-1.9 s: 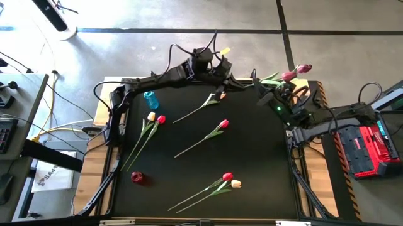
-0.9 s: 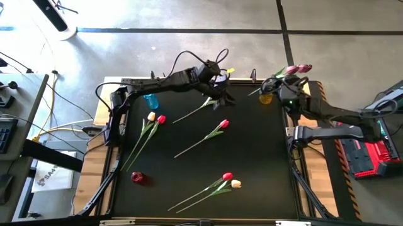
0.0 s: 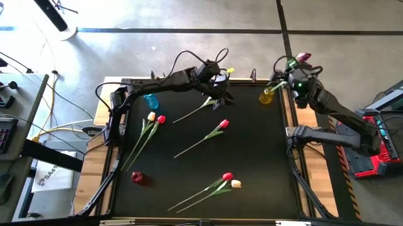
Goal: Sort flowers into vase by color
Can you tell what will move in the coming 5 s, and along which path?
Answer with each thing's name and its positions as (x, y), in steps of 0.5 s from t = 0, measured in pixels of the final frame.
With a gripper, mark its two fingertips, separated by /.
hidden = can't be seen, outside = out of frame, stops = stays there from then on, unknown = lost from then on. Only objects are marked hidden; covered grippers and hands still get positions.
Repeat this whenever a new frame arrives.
purple tulip: (288, 70) (285, 74) (288, 70) (283, 72) (279, 73) (277, 72) stops
left gripper: (234, 105)/(236, 99) (234, 99)/(236, 93) (235, 99)/(236, 94) (232, 94)/(235, 88) (230, 91)/(233, 85) (229, 90)/(233, 84) (227, 94)/(231, 89) (231, 103)/(234, 96) (229, 122)/(232, 114) (222, 143)/(225, 135) (213, 149)/(217, 141)
right gripper: (281, 75)/(281, 73) (280, 79)/(280, 77) (281, 75)/(281, 72) (277, 77)/(276, 73) (275, 78)/(275, 70) (277, 74)/(278, 63) (268, 82)/(267, 75) (254, 91)/(251, 85) (248, 101)/(249, 95) (249, 115)/(253, 109) (244, 133)/(247, 127)

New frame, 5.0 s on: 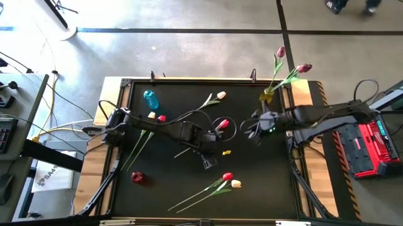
red tulip: (205, 137) (205, 137) (205, 137) (205, 137) (205, 137) (205, 137) (210, 134) (213, 131) (214, 133) stops
left gripper: (213, 149)/(217, 141) (213, 142)/(215, 134) (213, 135)/(212, 127) (214, 134)/(212, 127) (214, 133)/(213, 129) (214, 132)/(213, 131) (219, 129)/(217, 127) (222, 126)/(220, 123) (216, 128)/(214, 123) (214, 132)/(212, 125) (216, 135)/(214, 131)
right gripper: (244, 133)/(247, 127) (247, 134)/(249, 126) (248, 132)/(250, 123) (250, 129)/(252, 120) (251, 128)/(251, 118) stops

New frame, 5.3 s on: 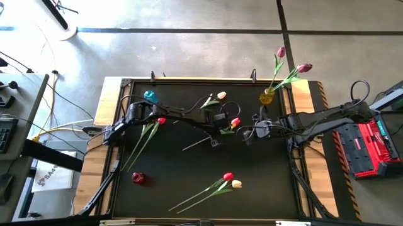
red tulip: (215, 134) (219, 132) (217, 100) (191, 82) (166, 64) (157, 64) (152, 68) (147, 72) (149, 79) stops
left gripper: (215, 134)/(214, 132) (219, 132)/(218, 131) (219, 99)/(218, 97) (193, 83)/(192, 82) (168, 68)/(166, 66) (158, 66)/(157, 64) (152, 67)/(151, 65) (147, 68)/(145, 66) (146, 73)/(139, 67) (141, 76)/(135, 68) (150, 86)/(147, 76)
right gripper: (252, 125)/(253, 116) (252, 124)/(253, 115) (253, 118)/(254, 109) (248, 115)/(250, 108) (242, 112)/(246, 106) (241, 112)/(245, 106) (240, 112)/(245, 106) (240, 112)/(244, 106) (240, 116)/(245, 109) (243, 123)/(247, 117) (248, 129)/(251, 121)

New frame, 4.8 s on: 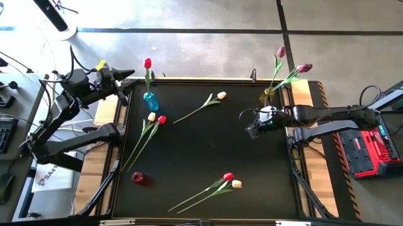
red tulip: (204, 190) (204, 190) (204, 190) (204, 190) (204, 190) (204, 190) (204, 190) (203, 188) (209, 183) (215, 151) (225, 129)
left gripper: (139, 80)/(135, 71) (167, 95)/(165, 83) (182, 121)/(183, 109) (192, 153)/(195, 143) (197, 177)/(197, 167) (201, 188)/(198, 180) (201, 191)/(198, 185) (200, 190)/(198, 188) (205, 186)/(203, 183) (212, 155)/(211, 153) (220, 134)/(219, 131)
right gripper: (246, 129)/(249, 122) (251, 128)/(254, 119) (255, 128)/(256, 119) (255, 129)/(256, 120) (255, 130)/(256, 121) (255, 130)/(256, 121) (255, 130)/(256, 121) (255, 130)/(256, 121) (255, 130)/(256, 121) (249, 129)/(253, 124) (239, 129)/(242, 124)

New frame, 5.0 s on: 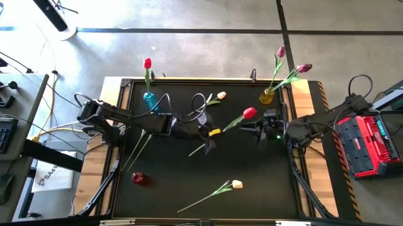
red tulip: (225, 129) (229, 132) (227, 137) (225, 136) (208, 129) (191, 122) (167, 111) (143, 101) (145, 94) (151, 88) (152, 81)
left gripper: (220, 134)/(219, 131) (225, 134)/(224, 132) (224, 142)/(225, 135) (222, 139)/(222, 137) (207, 132)/(206, 129) (191, 124)/(190, 122) (168, 113)/(166, 112) (145, 103)/(143, 101) (147, 97)/(144, 95) (154, 90)/(152, 88) (153, 83)/(151, 82)
right gripper: (239, 129)/(242, 124) (238, 126)/(241, 121) (234, 126)/(236, 123) (232, 128)/(234, 124) (233, 119)/(236, 114) (233, 111)/(237, 104) (233, 107)/(237, 100) (232, 104)/(238, 97) (232, 104)/(237, 98) (231, 108)/(236, 101) (224, 110)/(230, 104)

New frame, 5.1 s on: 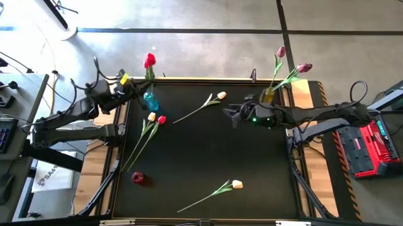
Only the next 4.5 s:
red tulip: (152, 79) (143, 68) (146, 62) (147, 63) (147, 72) (147, 80) stops
left gripper: (152, 82)/(150, 80) (145, 70)/(143, 68) (146, 66)/(145, 64) (148, 68)/(146, 66) (147, 70)/(144, 66) (145, 70)/(140, 65) (141, 75)/(135, 69) (150, 105)/(146, 96) (152, 115)/(149, 107) (154, 125)/(151, 117)
right gripper: (222, 110)/(229, 104) (220, 105)/(227, 100) (220, 106)/(226, 101) (220, 109)/(225, 104) (219, 111)/(225, 105) (219, 112)/(224, 107) (219, 115)/(224, 110) (215, 118)/(220, 112) (216, 124)/(221, 118) (216, 131)/(221, 124)

